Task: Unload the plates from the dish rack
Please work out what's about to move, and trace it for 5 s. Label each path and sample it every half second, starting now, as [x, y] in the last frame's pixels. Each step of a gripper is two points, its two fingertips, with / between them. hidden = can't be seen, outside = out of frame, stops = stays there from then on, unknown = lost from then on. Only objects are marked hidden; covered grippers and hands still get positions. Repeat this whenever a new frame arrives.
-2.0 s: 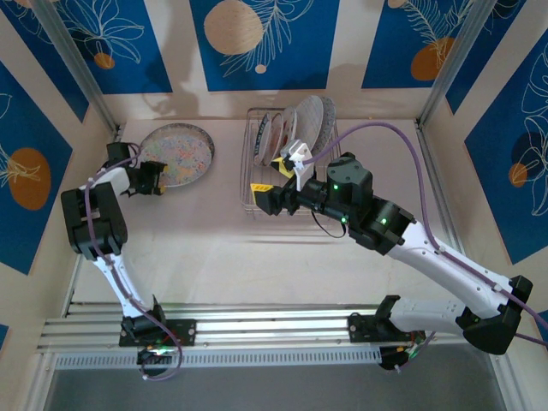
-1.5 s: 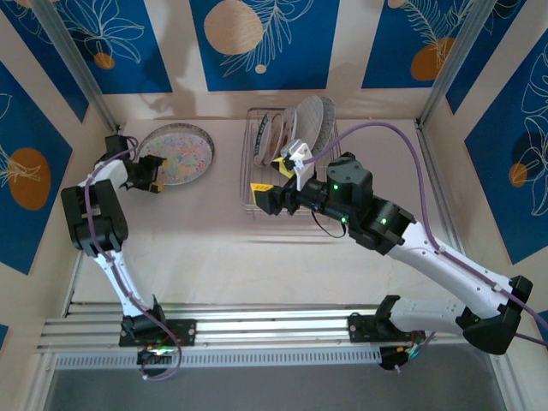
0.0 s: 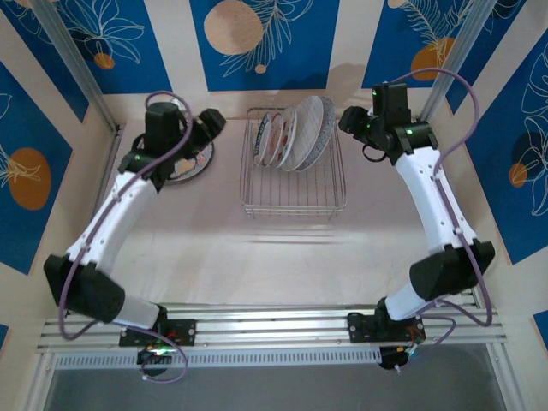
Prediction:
white speckled plate: [314, 134] [314, 134] [314, 134] [314, 134] [314, 134] [317, 133] [322, 131] [339, 125] [371, 126] [398, 137] [388, 148]
robot's left gripper: [205, 136]/[221, 120] [236, 172]/[262, 179] [238, 177]/[264, 190] [235, 172]/[263, 186] [234, 166]/[264, 181] [231, 163]/[262, 177] [232, 155]/[263, 168] [243, 156]/[272, 168] [262, 162]/[291, 171] [289, 178]/[314, 179] [323, 196]/[343, 187]
robot's right gripper: [346, 121]/[363, 129] [331, 126]/[343, 132] [328, 129]/[336, 133] [325, 129]/[332, 132] [328, 131]/[330, 131] [329, 130]/[331, 130] [336, 127]/[337, 128] [354, 123]/[356, 124] [390, 127]/[392, 128] [420, 144]/[422, 145] [415, 158]/[417, 159]

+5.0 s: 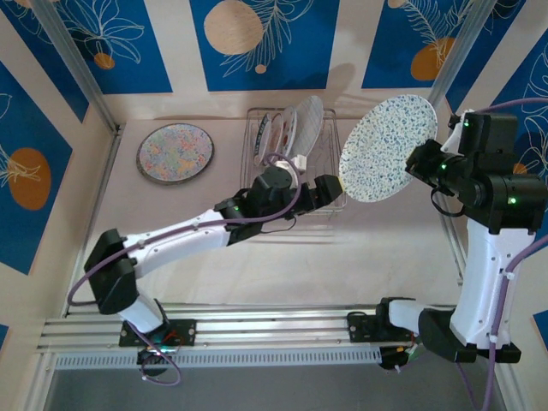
white speckled plate: [388, 148] [374, 156] [360, 163] [350, 168] [351, 166] [331, 152] [281, 139] [225, 128] [193, 146] [182, 160] [173, 164]
robot's left gripper: [323, 196]/[342, 187] [332, 188]/[342, 178] [325, 186]/[328, 180] [315, 181]/[316, 179] [316, 176]/[316, 175] [298, 163]/[298, 162] [251, 146]/[251, 145] [199, 149]/[199, 148] [172, 168]/[172, 167] [165, 180]/[165, 179] [158, 183]/[158, 182]
robot's right gripper: [415, 157]/[417, 159] [397, 173]/[399, 174] [386, 176]/[387, 177] [378, 179]/[379, 180] [367, 177]/[379, 191] [365, 175]/[380, 186] [320, 165]/[338, 165] [261, 183]/[279, 166] [250, 189]/[268, 166] [255, 182]/[274, 159] [258, 178]/[276, 157]

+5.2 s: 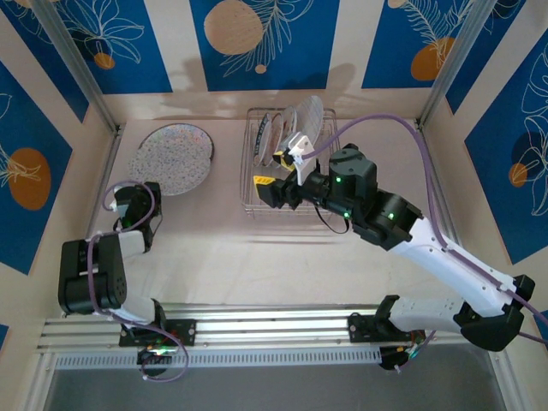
white speckled plate: [170, 165] [171, 162] [172, 158] [173, 155] stops
robot's left gripper: [155, 185]/[155, 184] [155, 178]/[155, 177] [158, 174]/[158, 173] [160, 173]/[160, 172] [161, 171]/[161, 170] [162, 171]/[162, 165] [162, 173]/[162, 162] [162, 176]/[162, 163] [159, 178]/[161, 162] [159, 183]/[161, 164] [157, 180]/[160, 159]

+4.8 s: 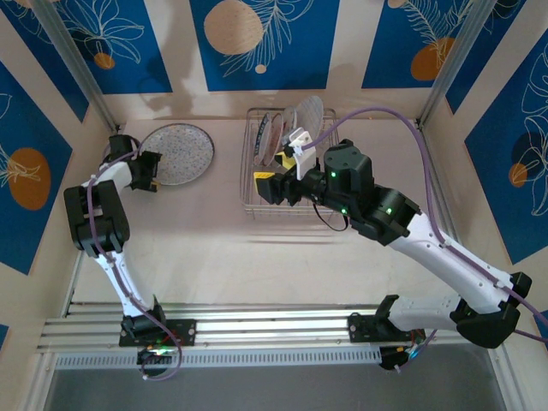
white grid-patterned plate: [302, 134] [302, 134] [302, 134] [302, 134] [302, 134] [303, 133] [303, 132] [304, 132] [325, 125] [346, 117] [376, 122]
robot's left gripper: [158, 182]/[161, 162] [157, 181]/[161, 159] [150, 177]/[157, 150] [188, 154]/[207, 132] [229, 175]/[257, 182] [241, 178]/[272, 191] [238, 175]/[270, 187] [238, 175]/[270, 187] [238, 175]/[270, 187] [248, 175]/[280, 187] [269, 176]/[298, 182]
robot's right gripper: [256, 175]/[276, 158] [257, 177]/[277, 160] [304, 136]/[329, 130] [327, 114]/[346, 120] [314, 118]/[329, 123] [315, 126]/[323, 129] [314, 126]/[317, 128] [317, 125]/[319, 126] [330, 120]/[332, 120] [360, 114]/[362, 115] [394, 125]/[396, 126]

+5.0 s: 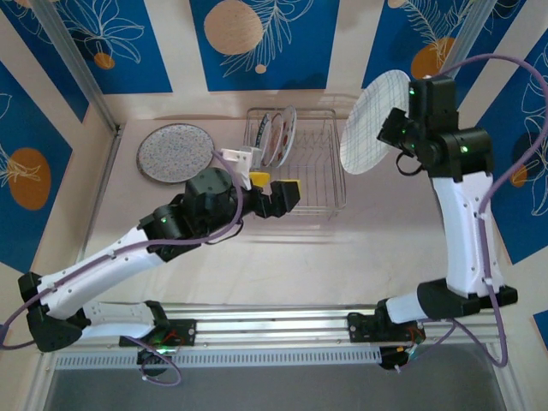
white grid-patterned plate: [376, 122] [369, 141] [341, 153] [334, 154] [327, 155] [302, 140] [260, 130] [215, 129] [186, 142] [172, 151] [168, 153]
robot's left gripper: [269, 176]/[298, 182] [292, 188]/[310, 174] [302, 185]/[310, 170] [305, 176]/[306, 171] [303, 169]/[303, 167] [283, 159]/[283, 158] [237, 139]/[236, 137] [198, 145]/[198, 143] [173, 165]/[173, 163] [162, 167]/[162, 166] [164, 172]/[163, 170]
robot's right gripper: [395, 125]/[397, 126] [396, 147]/[398, 148] [373, 157]/[374, 159] [364, 163]/[365, 164] [362, 161]/[364, 166] [349, 160]/[360, 170] [317, 158]/[333, 157] [281, 173]/[298, 157] [262, 180]/[280, 157] [254, 181]/[271, 159] [253, 182]/[271, 159]

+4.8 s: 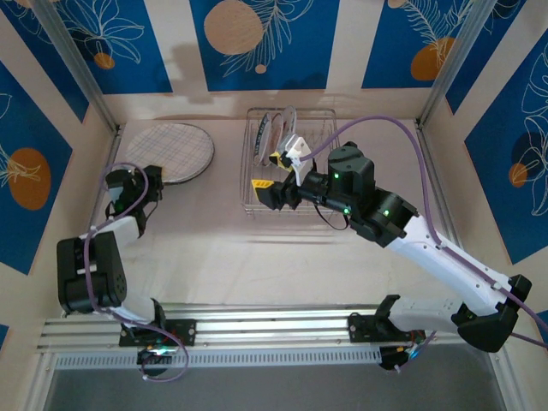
robot's left gripper: [161, 169]/[161, 168] [164, 169]/[164, 167] [164, 163]/[164, 162] [165, 161]/[165, 159] [167, 163]/[167, 161] [168, 165]/[168, 162] [169, 169]/[169, 161] [168, 169]/[169, 161] [168, 177]/[169, 167] [165, 181]/[167, 170] [161, 178]/[163, 167]

